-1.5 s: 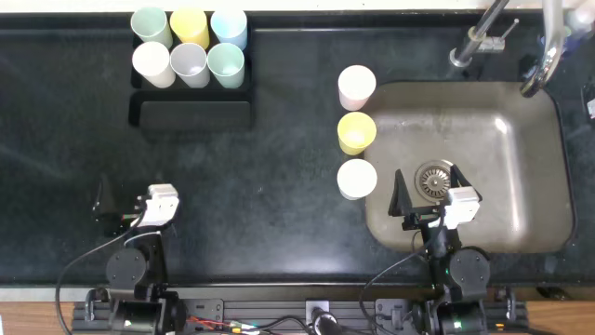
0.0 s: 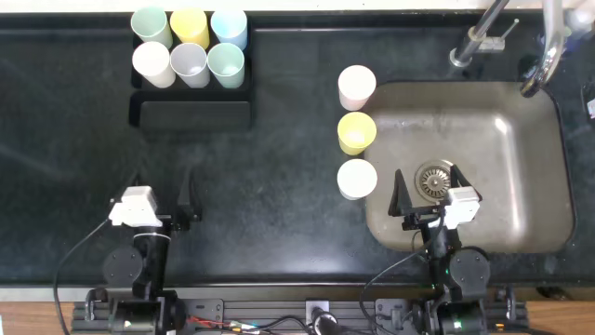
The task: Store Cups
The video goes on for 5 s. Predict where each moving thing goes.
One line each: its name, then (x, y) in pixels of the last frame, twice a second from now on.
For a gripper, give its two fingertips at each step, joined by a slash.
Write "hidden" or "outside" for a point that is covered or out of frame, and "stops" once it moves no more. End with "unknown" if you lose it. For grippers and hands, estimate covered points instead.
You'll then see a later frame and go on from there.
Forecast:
pink cup: (357, 87) (357, 87) (357, 87) (357, 87) (357, 87) (357, 87) (357, 87) (355, 83) (271, 42) (135, 67) (126, 98)
robot's left gripper: (138, 174)/(186, 172) (136, 177)/(181, 172) (151, 101)/(206, 100) (290, 51)/(343, 57) (326, 77)/(367, 82) (326, 80)/(355, 81) (336, 82)/(346, 82) (339, 80)/(339, 80) (272, 25)/(272, 25) (89, 83)/(89, 83) (105, 112)/(105, 112)

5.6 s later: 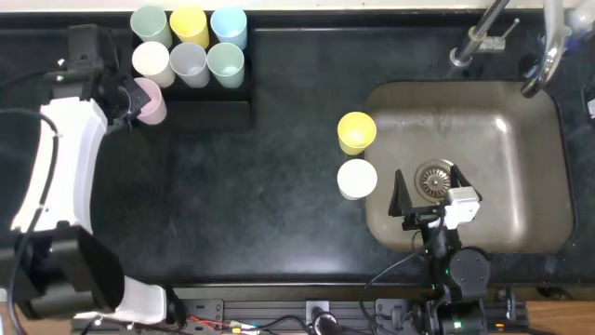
yellow cup: (357, 133) (357, 133) (357, 133) (357, 133) (357, 133) (357, 133) (357, 133) (356, 133) (348, 118) (271, 80) (171, 68)
robot's left gripper: (126, 110)/(126, 110) (132, 110)/(132, 110) (130, 109)/(135, 105) (116, 102)/(131, 89) (106, 64)/(137, 39) (288, 88)/(329, 83) (315, 117)/(352, 116) (324, 131)/(344, 131) (340, 119)/(340, 119) (249, 61)/(249, 61) (138, 93)/(138, 92)

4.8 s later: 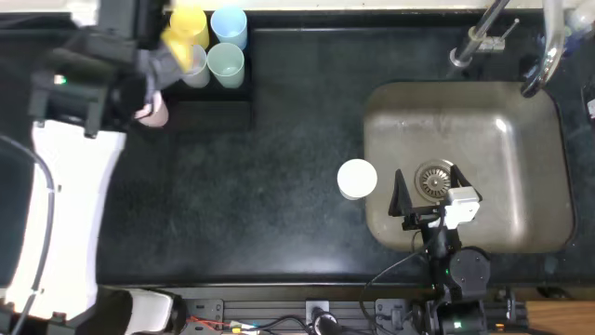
yellow cup: (168, 54) (175, 90) (183, 98) (186, 99) stops
robot's left gripper: (145, 67)/(145, 67) (159, 107)/(159, 107) (168, 108)/(169, 108) (173, 109)/(174, 108) (176, 111)/(176, 111) (174, 110)/(177, 108) (165, 110)/(179, 99) (84, 58)/(134, 29) (36, 155)/(98, 142) (124, 168)/(170, 164) (125, 174)/(169, 164)

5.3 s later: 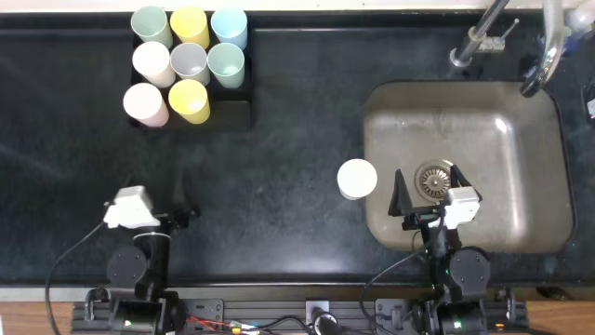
robot's left gripper: (133, 176)/(180, 170) (145, 172)/(194, 175) stops
robot's right gripper: (402, 172)/(454, 168) (402, 172)/(454, 168) (402, 172)/(454, 168) (402, 172)/(454, 168) (402, 172)/(454, 168) (403, 172)/(454, 168) (402, 172)/(453, 168) (399, 175)/(442, 173) (415, 170)/(472, 170) (370, 167)/(415, 169) (360, 192)/(404, 186)

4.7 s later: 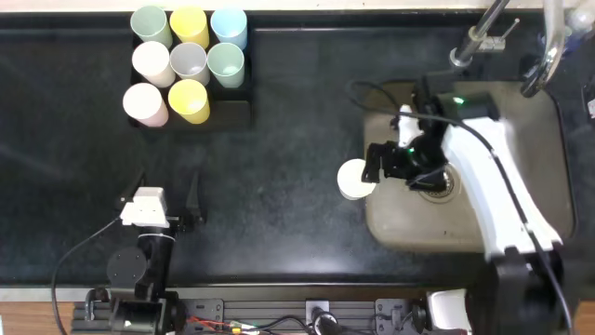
white cup: (357, 180) (357, 180) (362, 179) (347, 118) (321, 84) (280, 90) (239, 96) (231, 96) (230, 93) stops
robot's right gripper: (368, 184)/(412, 186) (365, 191)/(406, 184) (381, 181)/(389, 179) (370, 167)/(370, 167) (352, 22)/(353, 22) (248, 80)/(248, 80) (252, 93)/(252, 93) (254, 100)/(255, 100) (252, 95)/(252, 95) (248, 90)/(248, 90) (249, 91)/(251, 91)

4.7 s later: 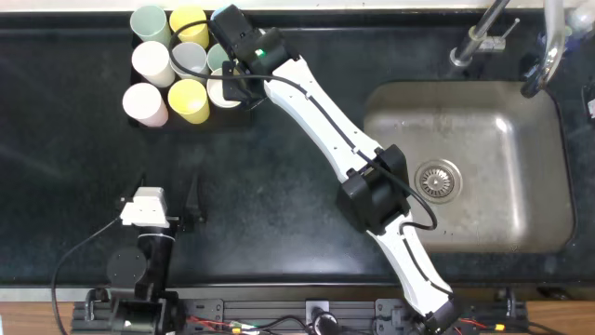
white cup: (226, 87) (229, 93) (232, 98) (234, 101) (230, 101) (228, 101) stops
robot's right gripper: (248, 90)/(249, 90) (249, 91)/(251, 91) (258, 104)/(258, 104) (254, 101)/(255, 101) (250, 101)/(258, 101) (246, 96)/(266, 95) (235, 54)/(275, 40) (322, 22)/(389, 3) (347, 40)/(420, 22) (428, 40)/(521, 33) (550, 116)/outside

